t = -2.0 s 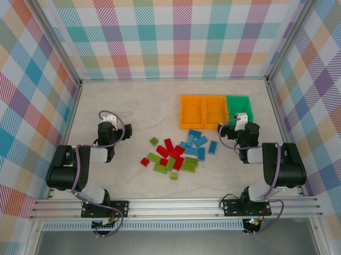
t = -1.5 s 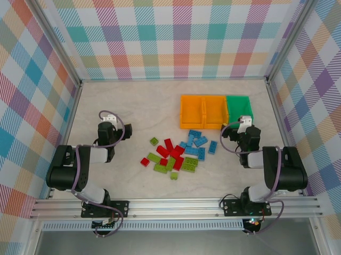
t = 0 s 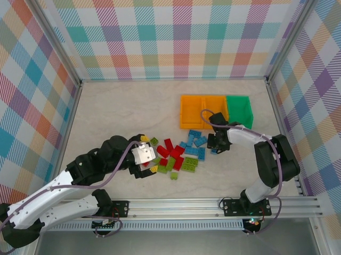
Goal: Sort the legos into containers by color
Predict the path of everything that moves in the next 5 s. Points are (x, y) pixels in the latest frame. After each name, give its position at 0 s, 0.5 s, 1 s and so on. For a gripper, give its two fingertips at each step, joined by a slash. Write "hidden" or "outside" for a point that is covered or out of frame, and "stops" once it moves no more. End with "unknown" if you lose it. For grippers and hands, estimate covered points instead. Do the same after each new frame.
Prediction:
blue lego brick: (214, 148) (224, 135) (235, 122) (241, 114) stops
small green lego brick: (154, 141) (154, 141) (154, 141) (154, 141) (154, 141) (154, 141) hidden hidden hidden (196, 121) (196, 121)
robot's left gripper: (149, 142)/(156, 165) (143, 139)/(152, 162) (138, 134)/(151, 155) (138, 134)/(151, 155) (132, 130)/(152, 139) (142, 143)/(157, 138) (151, 145)/(159, 141) (159, 132)/(164, 130) (193, 104)/(198, 104) (191, 107)/(199, 107) (165, 112)/(173, 117)
robot's right gripper: (211, 146)/(217, 147) (227, 113)/(232, 114) (235, 108)/(241, 110) (233, 100)/(242, 104) (192, 135)/(203, 135) (190, 144)/(204, 145) (190, 150)/(206, 150) (190, 150)/(207, 151) (195, 148)/(211, 150) (196, 149)/(213, 151) (186, 163)/(205, 164)

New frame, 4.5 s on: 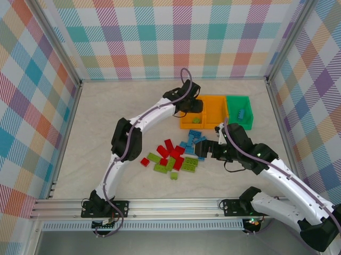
green lego brick: (188, 167) (188, 167) (188, 167) (188, 168) (188, 168) hidden hidden hidden (189, 116) stops
robot's left gripper: (191, 107)/(199, 107) (165, 112)/(174, 117) (146, 142)/(155, 164) (149, 145)/(155, 167) (149, 145)/(156, 167) (150, 146)/(156, 168) (150, 147)/(156, 169) (154, 151)/(157, 174) (150, 147)/(155, 169) (145, 131)/(159, 146) (153, 132)/(169, 130)
robot's right gripper: (196, 149)/(213, 151) (186, 163)/(205, 163) (178, 166)/(197, 167) (180, 166)/(194, 167) (183, 166)/(198, 167) (183, 170)/(198, 170) (190, 171)/(197, 170) (189, 134)/(195, 134) (189, 112)/(196, 112) (190, 109)/(203, 110) (195, 153)/(213, 150)

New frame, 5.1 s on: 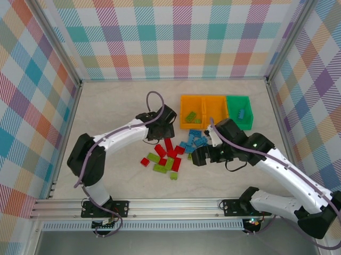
red lego brick: (168, 145) (168, 145) (170, 145) hidden hidden (214, 109) stops
robot's left gripper: (155, 134)/(169, 132) (163, 139)/(173, 137) (167, 142)/(172, 141) (198, 112)/(204, 112) (213, 106)/(221, 107) (202, 103)/(213, 105) (161, 117)/(175, 131) (158, 148)/(159, 171) (160, 150)/(159, 173) (159, 150)/(158, 173) (158, 147)/(159, 170)
robot's right gripper: (194, 158)/(212, 154) (195, 160)/(214, 158) (197, 158)/(216, 157) (205, 146)/(225, 146) (209, 149)/(229, 150) (205, 151)/(225, 152) (184, 146)/(203, 146) (183, 142)/(196, 141) (187, 139)/(193, 139) (192, 127)/(196, 127) (241, 108)/(244, 109)

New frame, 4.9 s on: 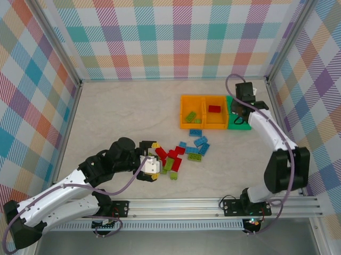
green lego brick: (194, 157) (194, 157) (194, 157) hidden hidden hidden hidden hidden hidden (191, 108) (191, 108)
robot's left gripper: (159, 148)/(159, 171) (158, 145)/(159, 168) (156, 123)/(170, 141) (175, 141)/(191, 146) (184, 155)/(199, 160) (190, 156)/(203, 160) (190, 150)/(201, 154) (190, 105)/(201, 106) (189, 100)/(203, 101) (173, 104)/(188, 117) (165, 147)/(165, 171)
robot's right gripper: (239, 106)/(242, 107) (236, 108)/(243, 110) (215, 117)/(225, 119) (213, 157)/(227, 160) (220, 161)/(235, 165) (220, 161)/(235, 164) (220, 158)/(236, 162) (221, 150)/(236, 154) (219, 149)/(235, 153) (207, 145)/(222, 149) (200, 146)/(212, 151)

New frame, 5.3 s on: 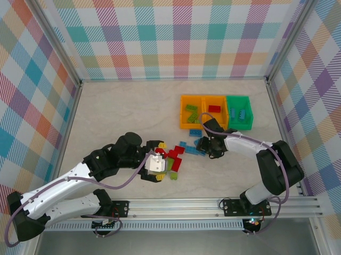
red lego brick: (161, 152) (161, 152) (161, 152) (161, 152) (161, 152) (161, 152) (161, 152) (163, 151) (170, 131) (201, 106) (214, 112)
blue lego brick: (204, 149) (210, 149) hidden hidden hidden (238, 110) stops
robot's left gripper: (166, 149)/(164, 173) (166, 150)/(163, 173) (163, 135)/(168, 158) (152, 121)/(164, 140) (144, 114)/(163, 125) (146, 138)/(164, 133) (156, 148)/(168, 143) (160, 151)/(166, 148) (169, 126)/(173, 125) (206, 94)/(210, 94) (211, 96)/(219, 96)
robot's right gripper: (200, 149)/(210, 153) (207, 149)/(212, 150) (241, 108)/(246, 110) (235, 103)/(243, 106) (219, 110)/(231, 114) (188, 158)/(206, 154) (194, 162)/(212, 159) (199, 162)/(219, 161) (198, 151)/(217, 151) (204, 143)/(222, 143) (206, 142)/(225, 143)

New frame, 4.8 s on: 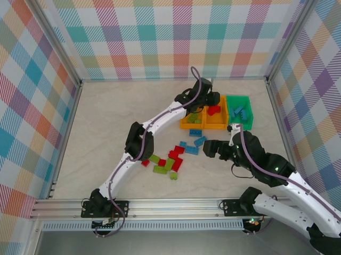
red lego brick: (213, 110) (215, 114) (217, 117) stops
blue lego brick: (200, 141) (200, 141) (200, 141) (200, 141) hidden hidden hidden hidden (238, 119) hidden hidden
robot's left gripper: (210, 97)/(217, 97) (196, 99)/(204, 101) (151, 131)/(162, 153) (147, 148)/(153, 171) (147, 150)/(152, 172) (150, 153)/(154, 176) (148, 146)/(156, 169) (141, 141)/(153, 160) (142, 134)/(156, 152) (139, 138)/(158, 139) (134, 163)/(145, 155)
robot's right gripper: (205, 143)/(224, 143) (207, 141)/(226, 143) (194, 137)/(212, 142) (191, 141)/(207, 146) (199, 143)/(208, 145) (207, 145)/(212, 147) (227, 122)/(232, 123) (232, 109)/(241, 113) (220, 107)/(232, 112) (189, 140)/(202, 142) (184, 142)/(196, 144)

